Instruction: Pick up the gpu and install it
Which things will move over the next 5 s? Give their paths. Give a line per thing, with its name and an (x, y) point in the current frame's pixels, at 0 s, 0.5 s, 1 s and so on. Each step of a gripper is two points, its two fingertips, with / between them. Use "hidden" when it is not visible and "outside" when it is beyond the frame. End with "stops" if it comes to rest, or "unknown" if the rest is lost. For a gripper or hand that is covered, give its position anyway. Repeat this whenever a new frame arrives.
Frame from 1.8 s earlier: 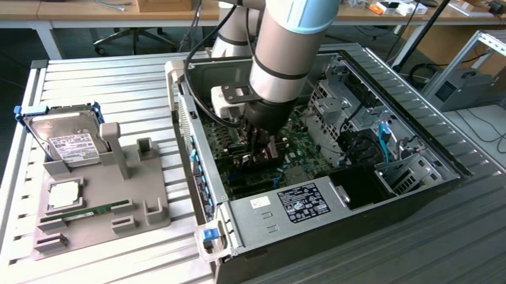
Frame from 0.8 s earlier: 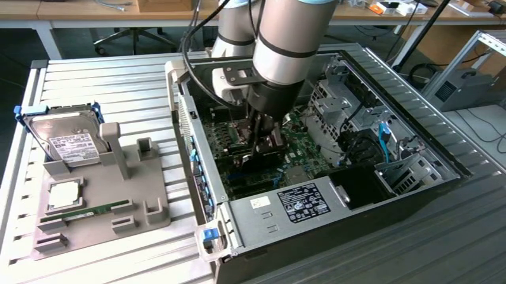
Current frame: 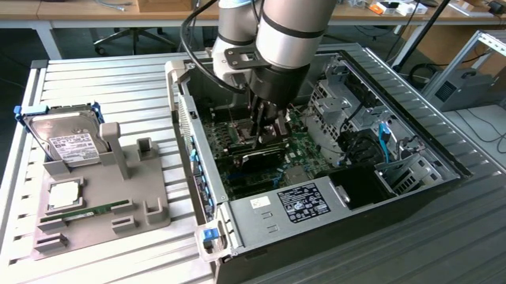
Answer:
gripper: (255, 133)/(260, 144) (255, 133)/(260, 144) (255, 133)/(260, 144) (256, 135)/(259, 142) (257, 138)/(257, 139) (257, 140)/(257, 140) (256, 143)/(256, 143) stops

